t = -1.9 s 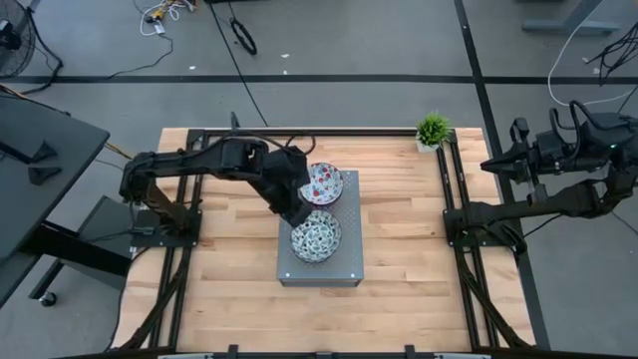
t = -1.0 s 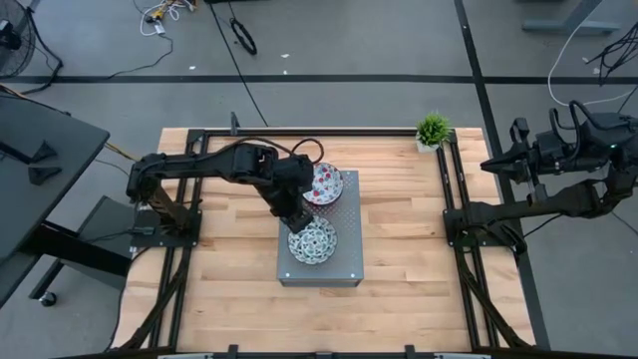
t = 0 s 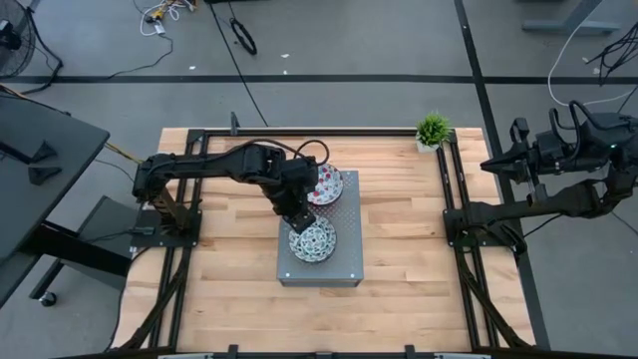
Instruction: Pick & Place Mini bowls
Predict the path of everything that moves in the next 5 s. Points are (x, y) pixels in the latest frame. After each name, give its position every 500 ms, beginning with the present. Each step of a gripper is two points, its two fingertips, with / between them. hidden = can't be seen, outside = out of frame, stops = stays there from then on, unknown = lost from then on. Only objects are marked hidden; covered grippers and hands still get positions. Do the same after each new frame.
robot's left gripper: (301, 224)/(301, 224) (301, 224)/(302, 225) (300, 222)/(304, 226) (299, 224)/(304, 230) (295, 215)/(299, 222) (296, 206)/(296, 215) (311, 206)/(308, 212) (309, 209)/(309, 210) (307, 217)/(307, 217) stops

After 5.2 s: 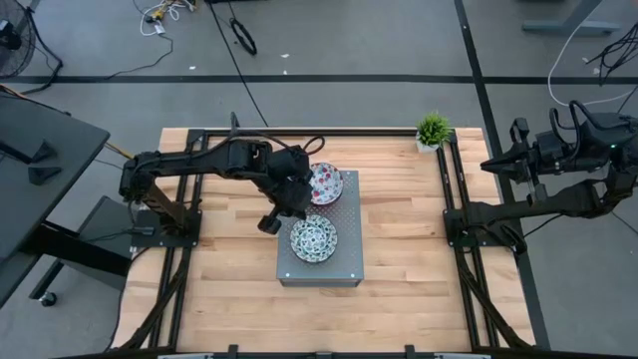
robot's left gripper: (305, 219)/(305, 219) (305, 219)/(305, 219) (305, 218)/(305, 218) (303, 212)/(303, 212) (296, 208)/(296, 208) (297, 210)/(297, 210) (302, 215)/(302, 215) (304, 218)/(304, 218) (306, 220)/(306, 220) (305, 219)/(305, 219) (299, 216)/(299, 216)

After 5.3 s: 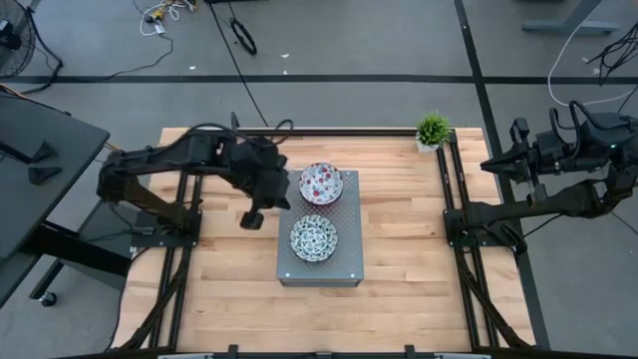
robot's left gripper: (290, 209)/(290, 209) (273, 212)/(273, 212) (265, 213)/(265, 213) (267, 218)/(267, 218) (260, 212)/(260, 212) (255, 212)/(255, 212) (249, 216)/(249, 216) (244, 212)/(244, 212) (245, 214)/(245, 214) (248, 217)/(248, 217) (249, 222)/(249, 222)

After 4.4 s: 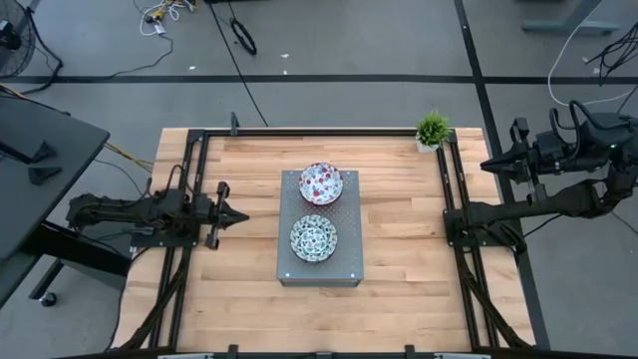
robot's right gripper: (482, 169)/(482, 166) (482, 169)/(482, 166) (482, 169)/(482, 166) (482, 169)/(482, 166) (482, 169)/(482, 166) (482, 169)/(482, 166) (482, 169)/(482, 166) (482, 169)/(482, 166) (482, 169)/(482, 166) (487, 159)/(486, 156) (517, 124)/(516, 121)

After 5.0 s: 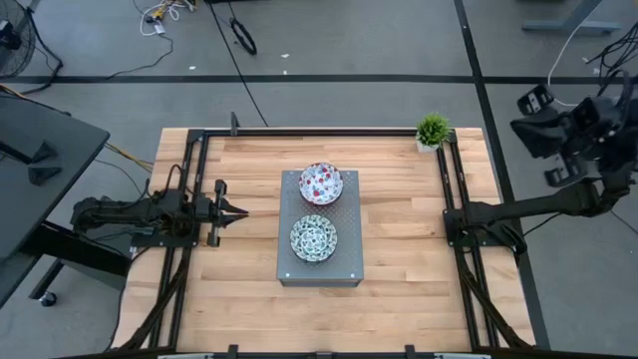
robot's right gripper: (517, 124)/(516, 121) (477, 160)/(477, 158) (451, 184)/(450, 181) (424, 198)/(423, 196) (414, 203)/(413, 201) (405, 209)/(404, 207) stops

